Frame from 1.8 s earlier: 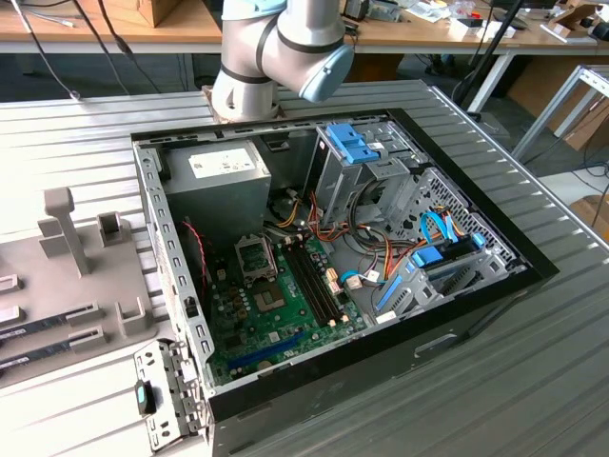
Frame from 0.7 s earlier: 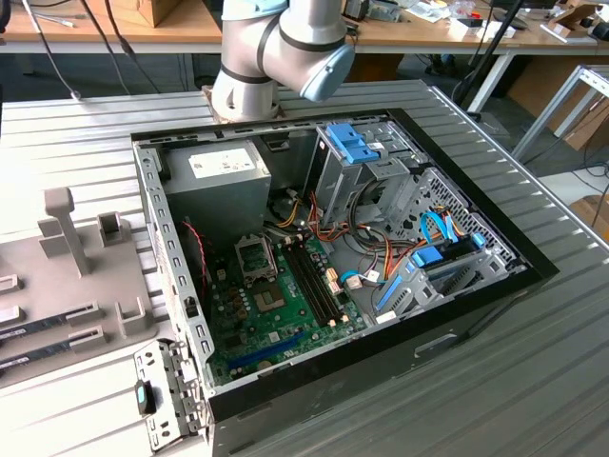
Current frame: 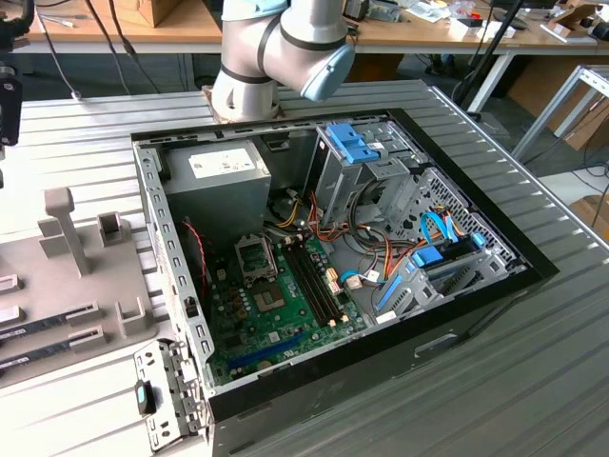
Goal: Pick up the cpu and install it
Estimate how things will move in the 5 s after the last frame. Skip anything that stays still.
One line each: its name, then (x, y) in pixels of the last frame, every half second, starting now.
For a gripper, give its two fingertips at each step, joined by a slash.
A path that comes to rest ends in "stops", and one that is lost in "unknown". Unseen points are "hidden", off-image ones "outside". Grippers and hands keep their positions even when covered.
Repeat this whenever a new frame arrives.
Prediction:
square silver CPU chip: hidden hidden (3, 180) (11, 179) (22, 177) (30, 176) (40, 175) (49, 174) (57, 173) (66, 173) (75, 172)
gripper: outside (7, 180)/outside (22, 179)/outside (33, 177)/outside (46, 175)/outside (55, 174)/(7, 182) (64, 173)/(16, 181) (72, 172)/(25, 180) (80, 171)/(34, 178) (88, 170)/(42, 177) (95, 169)/(50, 177)

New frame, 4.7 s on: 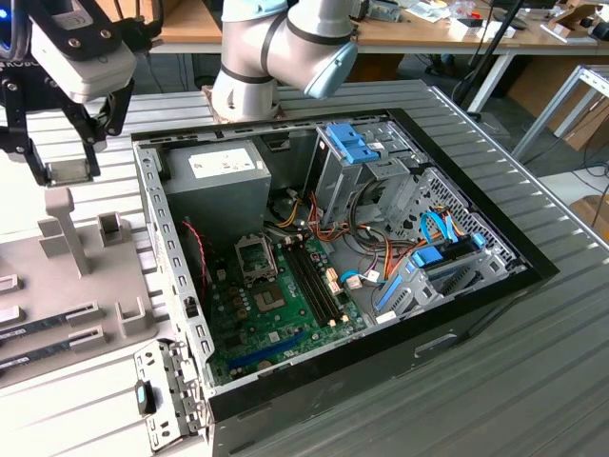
square silver CPU chip: (69, 172) (79, 171) (88, 170) (95, 169) (105, 167) (113, 167) (121, 166) (128, 165) (135, 165) (142, 164) (151, 163)
gripper: (90, 170)/(45, 177) (99, 169)/(55, 176) (109, 168)/(65, 175) (117, 167)/(73, 174) (124, 166)/(81, 173) (131, 165)/(89, 172) (142, 164)/(101, 170) (150, 163)/(109, 169) (157, 162)/(117, 168) (162, 161)/(122, 168) (168, 161)/(130, 167)

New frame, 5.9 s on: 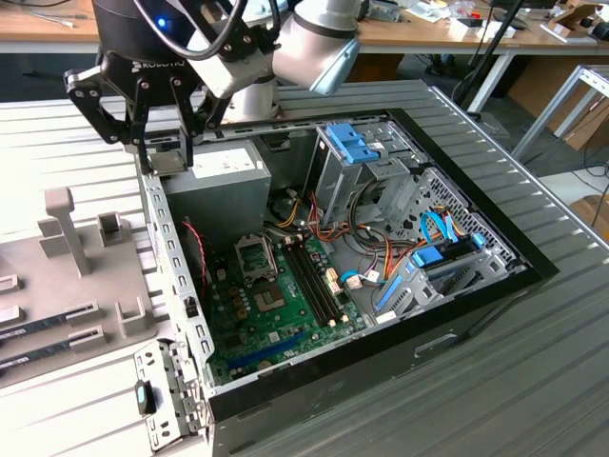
square silver CPU chip: (167, 163) (174, 164) (180, 166) (186, 167) (192, 168) (196, 168) (202, 169) (207, 170) (212, 170) (216, 170) (221, 170)
gripper: (184, 161)/(146, 167) (191, 163)/(154, 169) (198, 165)/(162, 171) (203, 165)/(167, 172) (209, 166)/(173, 172) (213, 166)/(177, 172) (218, 167)/(183, 173) (223, 167)/(188, 173) (227, 167)/(192, 174) (232, 168)/(197, 174) (237, 168)/(203, 174)

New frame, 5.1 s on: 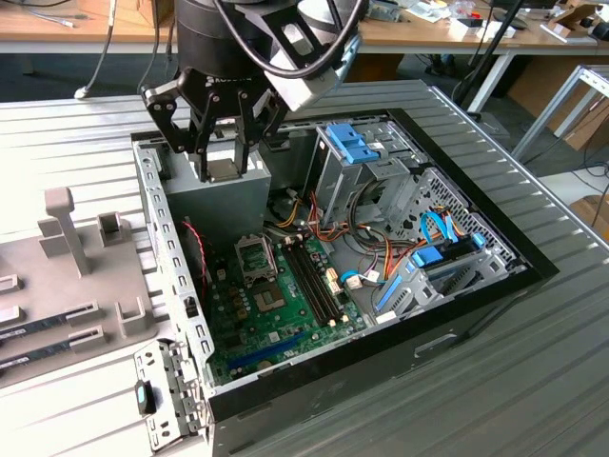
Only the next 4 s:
square silver CPU chip: (222, 170) (228, 170) (233, 170) (239, 170) (245, 170) (252, 170) (258, 170) (264, 170) (267, 170)
gripper: (237, 168)/(204, 174) (243, 168)/(209, 175) (248, 169)/(214, 175) (253, 169)/(220, 175) (259, 169)/(226, 175) (264, 169)/(232, 175) (270, 169)/(239, 175) (275, 169)/(244, 175) (282, 169)/(251, 175)

